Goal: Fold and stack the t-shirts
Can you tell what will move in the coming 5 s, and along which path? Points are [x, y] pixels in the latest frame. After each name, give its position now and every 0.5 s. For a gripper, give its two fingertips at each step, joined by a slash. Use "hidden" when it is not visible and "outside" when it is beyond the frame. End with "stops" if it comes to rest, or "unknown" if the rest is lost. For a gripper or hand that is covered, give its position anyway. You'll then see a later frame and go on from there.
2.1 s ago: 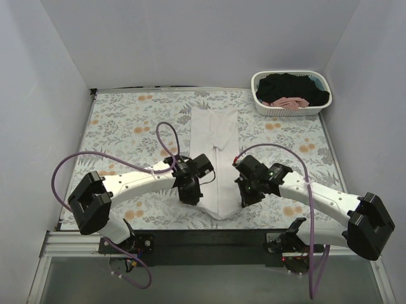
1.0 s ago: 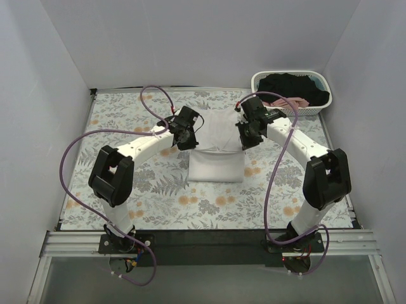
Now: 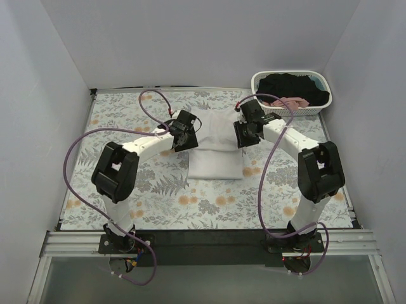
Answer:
robot's left gripper: [184, 148]/[194, 146] [192, 175]/[201, 173] [190, 182]/[198, 180] [193, 173]/[200, 171] [188, 187]/[193, 183] [188, 158]/[192, 153] [189, 148]/[192, 145] [179, 146]/[184, 140] [170, 170]/[184, 165] [168, 178]/[183, 174] [169, 182]/[184, 178]
robot's right gripper: [238, 147]/[244, 145] [225, 159]/[227, 159] [222, 138]/[224, 138] [224, 163]/[229, 162] [230, 187]/[233, 187] [226, 150]/[228, 151] [229, 145]/[231, 147] [235, 148]/[238, 150] [237, 179]/[246, 178] [232, 183]/[240, 182] [234, 184]/[237, 184]

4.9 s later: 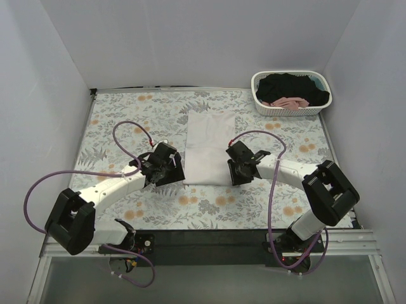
white t-shirt: [211, 149] [211, 149] [211, 149] [211, 149] [210, 150] [205, 184] [208, 194] [203, 182] [196, 169] [199, 166] [209, 193]
robot's left gripper: [169, 181]/[183, 178] [174, 185]/[189, 182] [179, 184]/[188, 182] [180, 185]/[188, 183] [186, 184]/[188, 184] [185, 224]/[187, 224] [185, 223]/[188, 223] [181, 190]/[183, 189] [176, 175]/[178, 174] [177, 182]/[179, 181] [182, 226]/[184, 226]
robot's right gripper: [234, 184]/[238, 183] [236, 185]/[236, 185] [236, 185]/[236, 185] [236, 185]/[236, 185] [237, 185]/[237, 185] [243, 217]/[243, 217] [239, 216]/[239, 216] [227, 181]/[227, 181] [221, 162]/[221, 162] [230, 176]/[230, 176] [246, 223]/[246, 223]

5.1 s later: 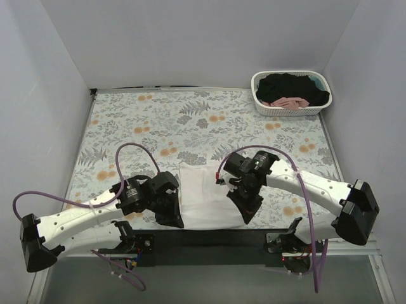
white t-shirt: [211, 198] [206, 180] [209, 177] [209, 176] [208, 175] [207, 174] [208, 172] [209, 171] [210, 170] stops
robot's left gripper: [182, 225]/[184, 225] [182, 168]/[184, 167] [188, 158]/[189, 157] [178, 155]/[189, 150] [188, 162]/[193, 160] [190, 155]/[194, 153] [183, 157]/[190, 152] [183, 185]/[186, 181] [189, 162]/[194, 157] [190, 153]/[192, 149] [179, 144]/[185, 137]
robot's right gripper: [246, 222]/[246, 222] [229, 166]/[229, 166] [234, 164]/[234, 164] [233, 153]/[237, 152] [222, 168]/[226, 168] [233, 156]/[235, 157] [223, 164]/[225, 164] [225, 189]/[226, 191] [225, 154]/[228, 155] [220, 150]/[223, 152] [213, 145]/[216, 147]

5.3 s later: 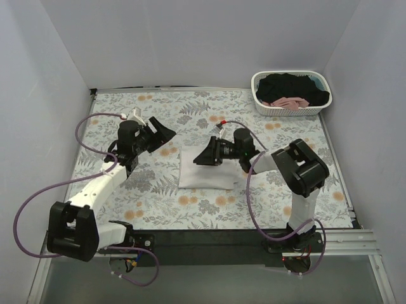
white t-shirt: [209, 167] [209, 167] [209, 167] [209, 167] [209, 167] [209, 167] [238, 161] [247, 159] [249, 158] [262, 152] [292, 142]
robot's left gripper: [164, 140]/[175, 132] [149, 154]/[164, 148] [148, 154]/[162, 148] [155, 158]/[168, 152] [156, 159]/[169, 153] stops
robot's right gripper: [194, 160]/[197, 161] [196, 166]/[199, 169] [193, 184]/[197, 187] [205, 166]/[212, 166] [232, 160]/[240, 159] [232, 168]/[234, 168] [261, 155]/[264, 155] [233, 154]/[241, 149] [222, 170]/[230, 165] [244, 162]/[244, 162] [273, 148]/[273, 148]

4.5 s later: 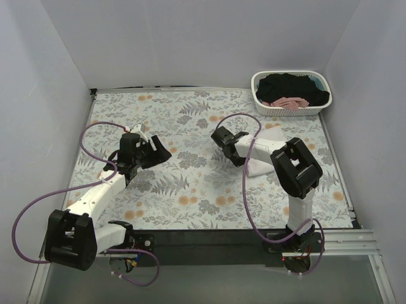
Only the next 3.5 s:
white t-shirt: [263, 151] [294, 141] [299, 137] [298, 137] [298, 137] [299, 135] stops
robot's left gripper: [158, 159]/[171, 154] [159, 159]/[172, 155] [160, 160]/[172, 155] [159, 159]/[172, 154] [159, 158]/[172, 154] [158, 158]/[171, 153] [158, 159]/[171, 153] [130, 148]/[147, 141]
robot's right gripper: [247, 161]/[247, 161] [274, 148]/[274, 148] [270, 142]/[278, 138] [288, 161]/[299, 162] [294, 162]/[305, 165] [293, 153]/[302, 155] [300, 140]/[313, 145] [295, 147]/[317, 151]

